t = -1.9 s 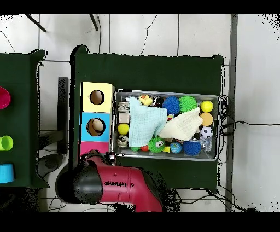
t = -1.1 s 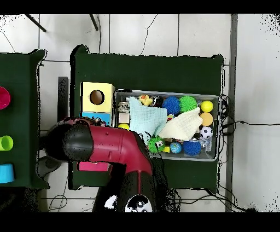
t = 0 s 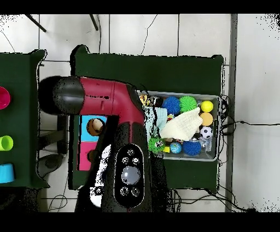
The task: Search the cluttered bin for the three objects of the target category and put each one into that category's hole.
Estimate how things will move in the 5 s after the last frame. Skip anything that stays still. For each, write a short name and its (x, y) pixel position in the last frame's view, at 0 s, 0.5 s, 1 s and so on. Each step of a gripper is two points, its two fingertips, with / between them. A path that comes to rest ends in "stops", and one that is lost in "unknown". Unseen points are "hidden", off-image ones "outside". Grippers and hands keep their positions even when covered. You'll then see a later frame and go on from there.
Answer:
gripper: (84, 88)/(95, 91) (100, 67)/(111, 70) (107, 60)/(117, 63) (108, 55)/(118, 58) (113, 48)/(123, 52) (122, 45)/(132, 49) (133, 44)/(143, 48) (136, 55)/(146, 59) (129, 65)/(139, 67) (126, 72)/(136, 74) (125, 83)/(135, 85)

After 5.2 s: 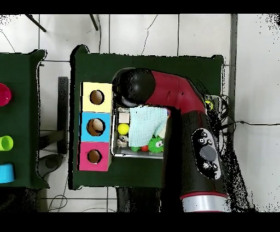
pink plastic cup: (3, 95) (4, 98) (6, 103) (3, 111) hidden hidden hidden hidden hidden hidden hidden
gripper: (125, 86)/(135, 89) (129, 90)/(139, 92) (141, 92)/(150, 94) (145, 96)/(154, 98) (143, 96)/(151, 97) (138, 96)/(146, 97) (137, 92)/(145, 93) (140, 91)/(148, 92) (151, 95)/(159, 96) (152, 103)/(160, 104) (146, 107)/(155, 107)

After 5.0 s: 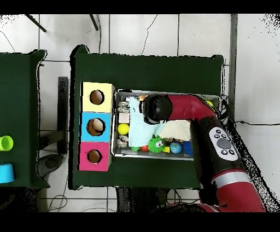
gripper: (146, 107)/(155, 107) (141, 108)/(150, 108) (134, 109)/(142, 109) (135, 108)/(143, 108) (135, 108)/(143, 108) (132, 106)/(140, 106) (125, 102)/(133, 101) (122, 102)/(130, 101) (126, 102)/(135, 102) (135, 102)/(143, 102) (137, 102)/(145, 102)

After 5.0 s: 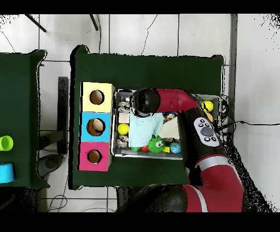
gripper: (137, 102)/(145, 102) (136, 99)/(144, 99) (136, 97)/(144, 97) (136, 93)/(145, 94) (140, 91)/(148, 92) (143, 92)/(151, 93) (145, 90)/(153, 91) (143, 88)/(152, 88) (141, 89)/(149, 89) (145, 84)/(154, 84) (148, 80)/(156, 80)

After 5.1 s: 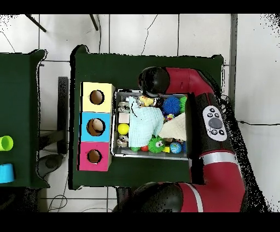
gripper: (148, 80)/(156, 80) (147, 86)/(156, 86) (147, 88)/(156, 89) (146, 89)/(155, 89) (144, 97)/(153, 97) (144, 104)/(153, 104) (144, 104)/(152, 104) (138, 104)/(147, 103) (137, 103)/(146, 103) (139, 102)/(147, 102) (143, 101)/(151, 101)

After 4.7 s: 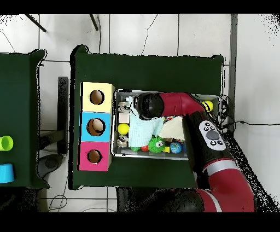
gripper: (140, 102)/(148, 102) (143, 100)/(151, 100) (144, 98)/(152, 98) (143, 96)/(151, 96) (143, 96)/(151, 96) (143, 96)/(151, 96) (144, 98)/(152, 97) (146, 103)/(155, 102) (152, 102)/(152, 102) stops

